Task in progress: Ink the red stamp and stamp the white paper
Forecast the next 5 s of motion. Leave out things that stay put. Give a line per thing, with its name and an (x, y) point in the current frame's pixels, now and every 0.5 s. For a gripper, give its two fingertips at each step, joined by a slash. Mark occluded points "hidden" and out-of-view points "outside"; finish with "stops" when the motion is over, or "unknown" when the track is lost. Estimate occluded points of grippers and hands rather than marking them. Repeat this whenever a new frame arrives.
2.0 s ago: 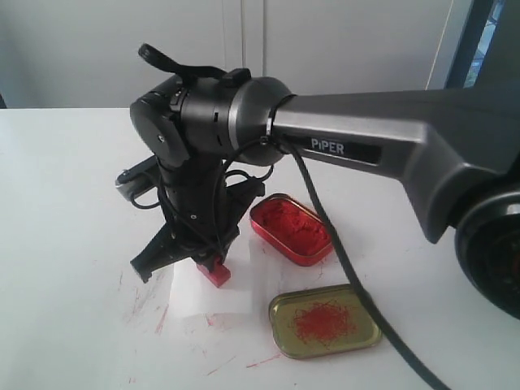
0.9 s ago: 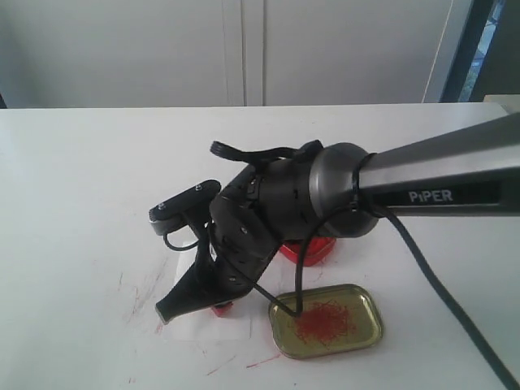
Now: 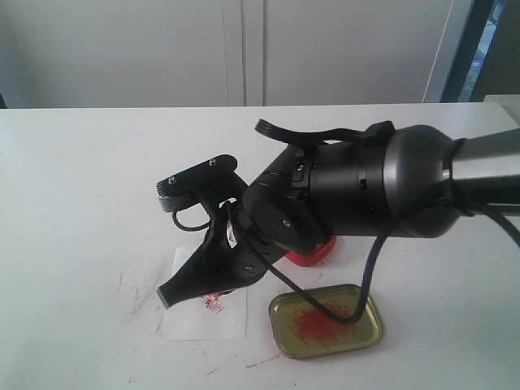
red stamp: hidden (250, 258) (284, 260) (340, 251) (361, 249) (359, 256) (360, 262) (366, 265) stops
robot's right gripper: (214, 275)/(223, 269) (236, 258)/(245, 255) (267, 254)/(275, 253) (334, 254)/(342, 255) (350, 246)/(358, 249) (341, 259)/(348, 262) (343, 253)/(355, 259) (360, 251)/(381, 259) (378, 248)/(401, 254) (409, 265)/(410, 265) (489, 247)/(489, 247)

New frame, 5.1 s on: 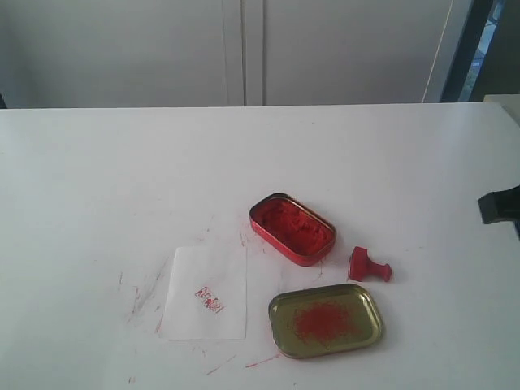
robot's right gripper: (517, 234)/(517, 234) outside outside outside outside outside outside outside outside outside outside

